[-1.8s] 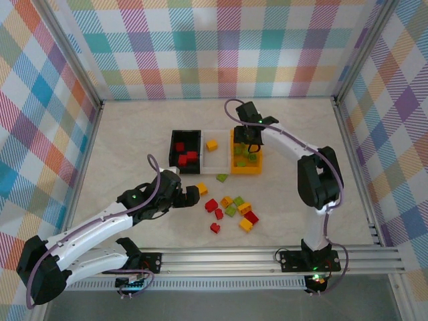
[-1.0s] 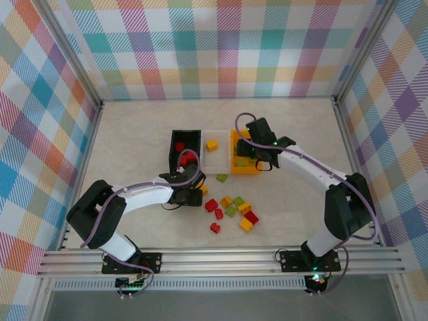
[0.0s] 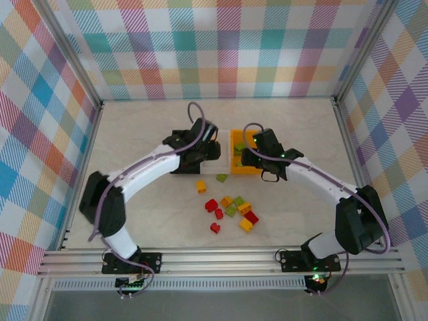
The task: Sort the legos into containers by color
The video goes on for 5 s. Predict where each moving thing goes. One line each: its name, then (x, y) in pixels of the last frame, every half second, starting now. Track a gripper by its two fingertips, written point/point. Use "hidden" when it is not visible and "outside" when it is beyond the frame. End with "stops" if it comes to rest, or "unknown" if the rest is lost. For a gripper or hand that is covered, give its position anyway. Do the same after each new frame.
yellow lego brick: (245, 225) (245, 225) (245, 225) (245, 225) hidden hidden hidden hidden hidden (209, 153) (209, 153)
robot's left gripper: (207, 151)/(215, 150) (213, 147)/(220, 147) (210, 145)/(233, 144) (194, 169)/(217, 168) (179, 183)/(202, 180) (174, 182)/(198, 178) (174, 183)/(197, 179) (171, 192)/(194, 187) (171, 194)/(194, 189) (177, 191)/(198, 188) (189, 186)/(207, 187)
robot's right gripper: (246, 157)/(262, 158) (249, 161)/(265, 163) (247, 165)/(262, 167) (242, 210)/(256, 208) (243, 229)/(256, 227) (234, 228)/(249, 223) (237, 225)/(244, 222) (217, 167)/(224, 165) (206, 153)/(219, 150) (218, 154)/(233, 152) (231, 170)/(246, 169)

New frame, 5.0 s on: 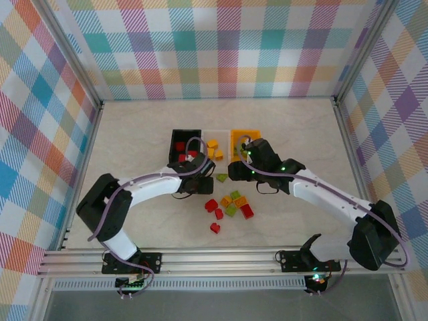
yellow lego brick: (241, 202) (241, 202) (241, 202) (241, 202) (241, 202) (241, 202) hidden hidden hidden hidden (215, 152)
robot's left gripper: (189, 186)/(207, 187) (195, 187)/(203, 187) (203, 164)/(210, 164) (211, 146)/(219, 145) (211, 141)/(235, 139) (188, 177)/(211, 176) (170, 190)/(193, 186) (169, 190)/(192, 186) (168, 191)/(191, 186) (169, 193)/(191, 188) (172, 197)/(194, 193)
robot's right gripper: (231, 170)/(246, 169) (233, 169)/(249, 168) (238, 172)/(253, 171) (241, 173)/(256, 172) (241, 178)/(257, 177) (236, 201)/(252, 199) (232, 204)/(247, 201) (234, 201)/(246, 198) (229, 183)/(240, 180) (207, 147)/(217, 145) (208, 145)/(223, 143)

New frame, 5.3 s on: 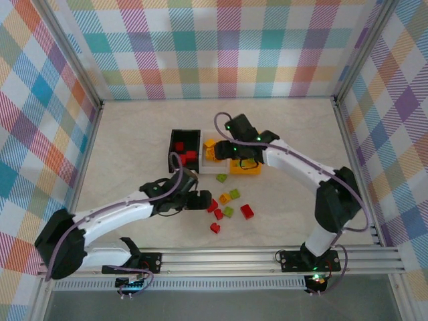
red lego brick: (211, 205) (211, 205) (204, 209) (198, 181) (192, 153) (191, 145) (192, 146) (192, 146) (192, 146) hidden (192, 146)
long red lego brick: (247, 211) (247, 211) (247, 211) (247, 211) (247, 211) (247, 211) hidden hidden hidden (181, 150) (180, 152)
robot's left gripper: (188, 200)/(208, 200) (204, 201)/(220, 204) (202, 202)/(209, 203) (184, 175)/(191, 174) (181, 138)/(187, 136) (180, 138)/(198, 133) (192, 151)/(215, 147) (166, 192)/(189, 187) (155, 206)/(177, 198) (156, 208)/(178, 200) (159, 210)/(182, 204)
robot's right gripper: (219, 152)/(234, 151) (232, 170)/(248, 169) (232, 167)/(247, 166) (233, 169)/(249, 168) (236, 170)/(252, 170) (239, 185)/(255, 184) (242, 211)/(258, 208) (244, 214)/(253, 212) (204, 175)/(211, 173) (182, 151)/(192, 148) (192, 156)/(205, 152)

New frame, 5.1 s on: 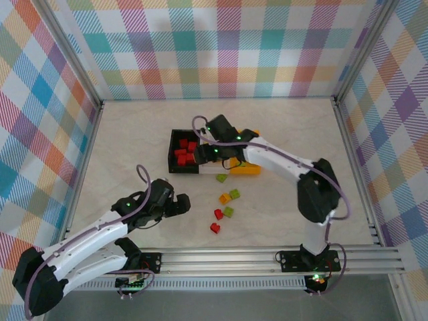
small red lego brick: (215, 228) (215, 228) (208, 236) (206, 237) hidden hidden hidden hidden hidden (191, 141) (191, 141)
robot's left gripper: (163, 208)/(185, 202) (199, 216)/(218, 222) (206, 221)/(221, 228) (203, 225)/(219, 233) (203, 233)/(212, 238) (194, 202)/(201, 203) (182, 147)/(189, 146) (182, 141)/(196, 137) (186, 145)/(209, 139) (163, 183)/(185, 176) (156, 188)/(179, 181)
robot's right gripper: (197, 157)/(211, 154) (232, 182)/(248, 180) (240, 180)/(255, 179) (241, 180)/(256, 179) (242, 178)/(258, 178) (243, 178)/(259, 178) (243, 178)/(259, 178) (241, 179)/(257, 179) (232, 192)/(246, 190) (214, 207)/(224, 202) (214, 211)/(221, 207)

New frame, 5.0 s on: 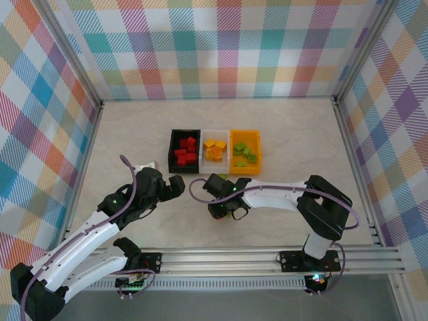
small red lego brick: (219, 214) (217, 211) hidden hidden (190, 151) stops
green lego brick: (228, 212) (228, 212) (228, 212) (228, 212) (228, 212) hidden hidden hidden hidden (239, 145) (239, 145)
robot's left gripper: (156, 189)/(179, 181) (155, 189)/(178, 182) (154, 195)/(176, 187) (155, 197)/(177, 189) (161, 196)/(182, 188) (161, 195)/(183, 187) (161, 195)/(183, 188) (169, 196)/(192, 191) (190, 192)/(212, 192) (217, 194)/(234, 199) (219, 198)/(230, 202)
robot's right gripper: (214, 211)/(221, 207) (214, 205)/(218, 202) (189, 152)/(193, 150) (185, 149)/(197, 146) (216, 182)/(231, 178) (220, 215)/(235, 208) (227, 211)/(233, 208) (242, 158)/(249, 158) (237, 146)/(252, 146) (248, 164)/(263, 165) (250, 165)/(265, 167)

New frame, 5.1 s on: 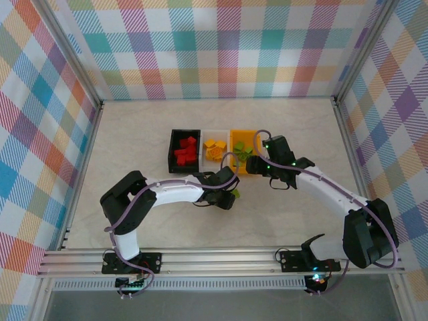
green lego brick: (234, 194) (236, 193) (236, 193) (236, 193) hidden hidden (241, 157) stops
robot's left gripper: (220, 198)/(229, 202) (218, 192)/(225, 194) (215, 138)/(223, 138) (214, 141)/(232, 140) (201, 141)/(225, 138) (168, 190)/(190, 185) (164, 200)/(185, 194) (160, 199)/(181, 192) (159, 198)/(180, 190) stops
robot's right gripper: (250, 165)/(265, 167) (250, 166)/(265, 168) (250, 168)/(265, 170) (237, 187)/(252, 186) (229, 195)/(242, 191) (233, 185)/(240, 183) (238, 146)/(248, 146) (225, 160)/(242, 159) (214, 185)/(231, 184) (217, 177)/(230, 178) (229, 186)/(238, 186)

